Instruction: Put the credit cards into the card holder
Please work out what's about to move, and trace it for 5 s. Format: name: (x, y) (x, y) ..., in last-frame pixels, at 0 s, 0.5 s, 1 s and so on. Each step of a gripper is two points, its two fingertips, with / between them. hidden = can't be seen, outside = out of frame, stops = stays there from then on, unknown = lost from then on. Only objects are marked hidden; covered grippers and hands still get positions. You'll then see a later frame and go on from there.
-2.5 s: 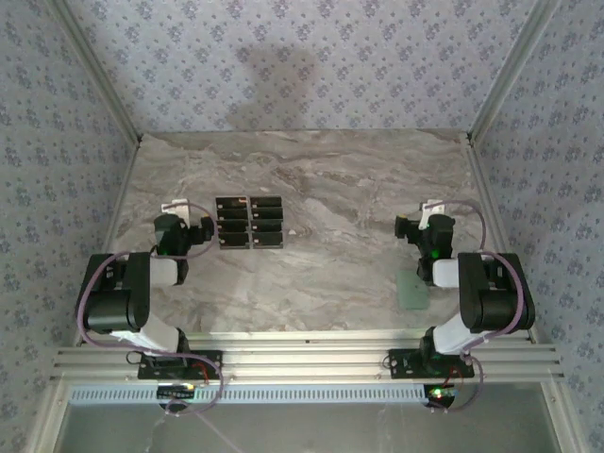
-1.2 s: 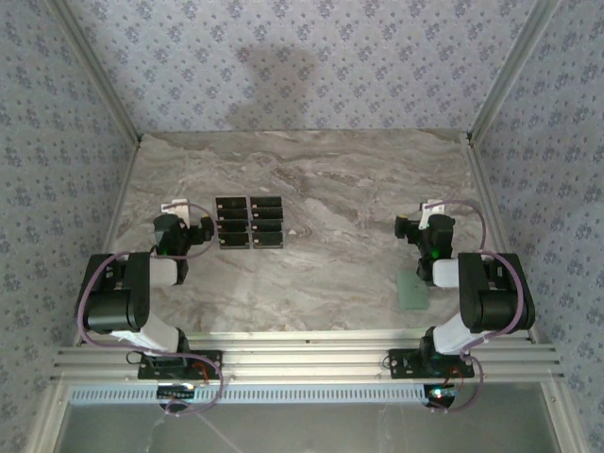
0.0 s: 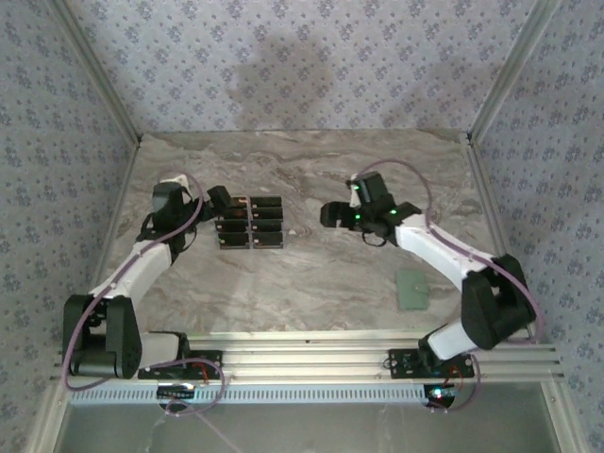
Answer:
clear tiered rack with black cards: (249, 222) (249, 222) (249, 222) (261, 220) (281, 216) (300, 212) (333, 209) (350, 208) stops
green card holder wallet: (412, 289) (412, 289) (412, 289) (412, 289) (412, 289) (412, 289) (412, 289) (412, 289) (412, 289) (395, 291) (374, 299)
robot's left gripper: (199, 205)/(224, 192) (205, 207)/(229, 194) (210, 211)/(234, 198) (219, 208)/(242, 196) (237, 206)/(261, 197) (266, 198)/(290, 191) (301, 194)/(325, 190) (313, 194)/(338, 189) (289, 191)/(313, 183) (273, 187)/(298, 179) (267, 197)/(292, 189)
robot's right gripper: (325, 216)/(350, 218) (288, 228)/(313, 228) (282, 231)/(308, 230) (285, 228)/(310, 228) (302, 223)/(327, 225) (327, 220)/(352, 225) (361, 216)/(385, 225) (376, 206)/(399, 218) (404, 242)/(430, 261) (399, 264)/(421, 284) (336, 264)/(363, 275)

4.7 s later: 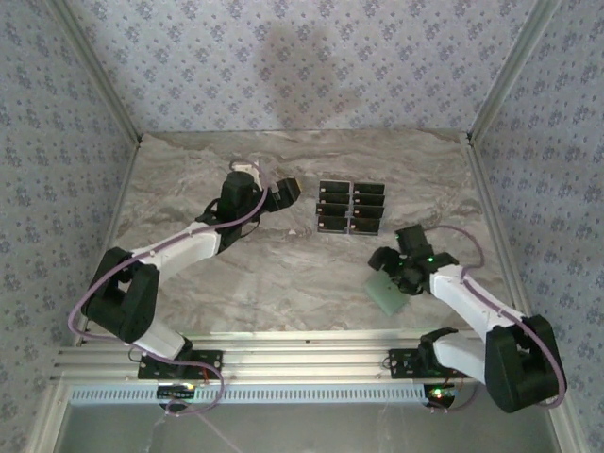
green card holder wallet: (388, 292) (371, 301) (369, 303) (328, 296) (290, 290) (279, 288) (279, 288) (279, 288) (282, 278) (294, 274) (303, 266)
robot's left gripper: (271, 192)/(296, 184) (264, 200)/(290, 192) (261, 201)/(287, 194) (261, 202)/(287, 195) (249, 201)/(277, 194) (200, 207)/(227, 190) (197, 210)/(223, 192) (197, 213)/(223, 195) (199, 213)/(225, 195) (216, 229)/(241, 212) (253, 245)/(276, 233)
robot's right gripper: (376, 263)/(399, 280) (338, 260)/(367, 271) (370, 294)/(399, 308) (343, 297)/(372, 307) (278, 274)/(308, 275) (282, 280)/(298, 263) (276, 289)/(287, 270) (279, 290)/(286, 277) (283, 275)/(283, 274) (296, 258)/(297, 258) (303, 265)/(304, 265)

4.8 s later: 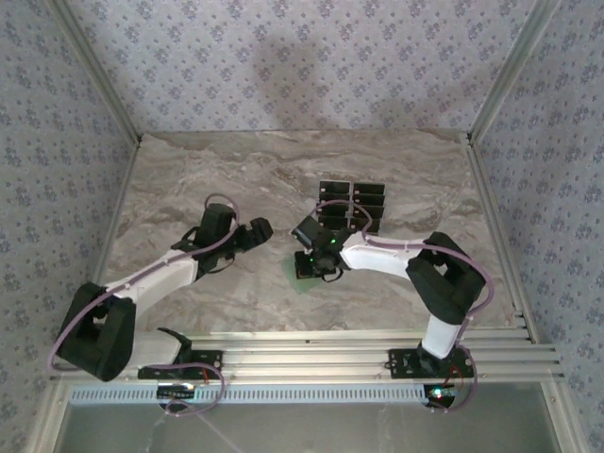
green card holder wallet: (303, 272) (304, 258) (303, 253) (302, 253) (301, 254) (299, 254) (298, 254) (299, 256) (301, 258) (300, 260) (297, 262)
robot's left gripper: (243, 242)/(267, 229) (265, 241)/(287, 230) (279, 238)/(297, 228) (293, 233)/(296, 231) (293, 232)/(294, 232) (294, 232)/(294, 232) (293, 232)/(293, 232) (293, 231)/(293, 231) (277, 243)/(293, 236) (268, 248)/(289, 243) (265, 249)/(286, 244)
robot's right gripper: (303, 271)/(304, 271) (304, 255)/(305, 255) (303, 250)/(304, 250) (304, 250)/(304, 250) (329, 250)/(329, 250) (297, 245)/(313, 248) (301, 248)/(309, 249) (323, 254)/(324, 254) (319, 250)/(319, 250) (309, 244)/(309, 244) (321, 247)/(322, 247)

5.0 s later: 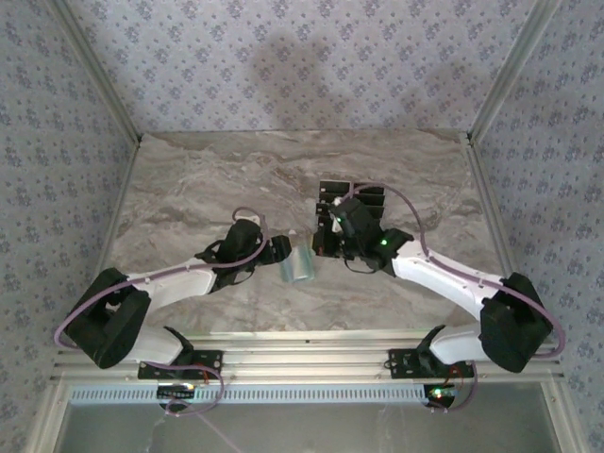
green card holder wallet: (297, 262) (311, 263) (309, 263) stops
robot's left gripper: (266, 248)/(287, 244) (263, 252)/(285, 248) (261, 250)/(284, 246) (258, 246)/(282, 242) (264, 250)/(288, 247) (276, 247)/(296, 243) (283, 245)/(295, 242) stops
robot's right gripper: (314, 242)/(314, 243) (347, 272)/(357, 275) (325, 256)/(335, 257) (323, 263)/(329, 264) (329, 267)/(334, 268) stops

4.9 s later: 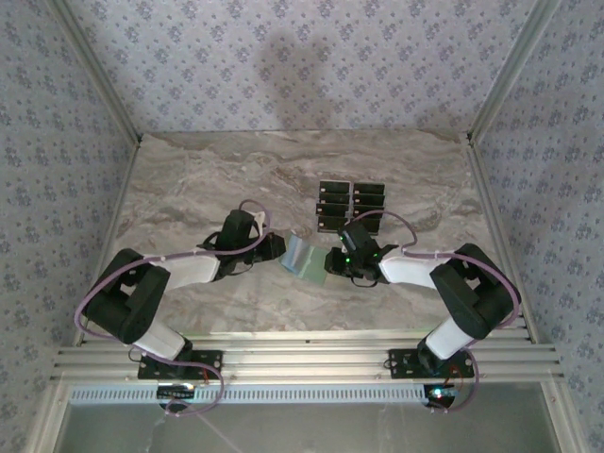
green card holder wallet: (306, 260) (304, 261) (301, 262) (298, 263) (294, 265) (290, 268) (288, 269) stops
robot's left gripper: (285, 246)/(286, 245) (287, 240)/(287, 240) (295, 250)/(295, 250) (270, 259)/(270, 259) (263, 265)/(263, 265) (262, 266)/(262, 266) (261, 266)/(261, 266) (261, 267)/(261, 267) (262, 267)/(262, 267) (262, 267)/(262, 267) (251, 270)/(256, 267)
robot's right gripper: (328, 264)/(332, 265) (322, 260)/(326, 261) (319, 258)/(324, 259) (330, 264)/(343, 267) (305, 262)/(320, 263) (298, 265)/(313, 265) (296, 264)/(310, 264) (295, 264)/(309, 265) (287, 264)/(300, 266) (267, 260)/(280, 262) (258, 252)/(271, 254)

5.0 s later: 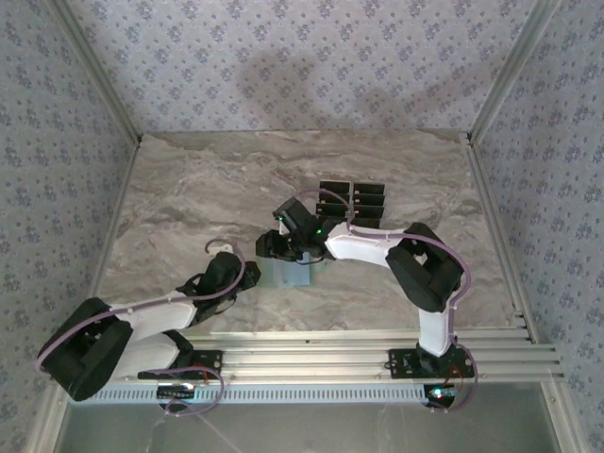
robot's left gripper: (250, 270)/(256, 267) (237, 272)/(249, 266) (240, 270)/(257, 264) (247, 272)/(266, 268) (247, 271)/(266, 268) (247, 271)/(266, 267) (247, 270)/(266, 267) (245, 272)/(265, 269) (250, 274)/(268, 273) (257, 279)/(275, 279) (257, 278)/(275, 279)
robot's right gripper: (258, 252)/(271, 254) (248, 248)/(261, 250) (287, 249)/(302, 249) (296, 259)/(310, 258) (294, 260)/(309, 259) (292, 262)/(306, 260) (285, 263)/(299, 263) (278, 263)/(292, 264) (276, 264)/(289, 266) (274, 264)/(288, 266) (269, 261)/(283, 263)

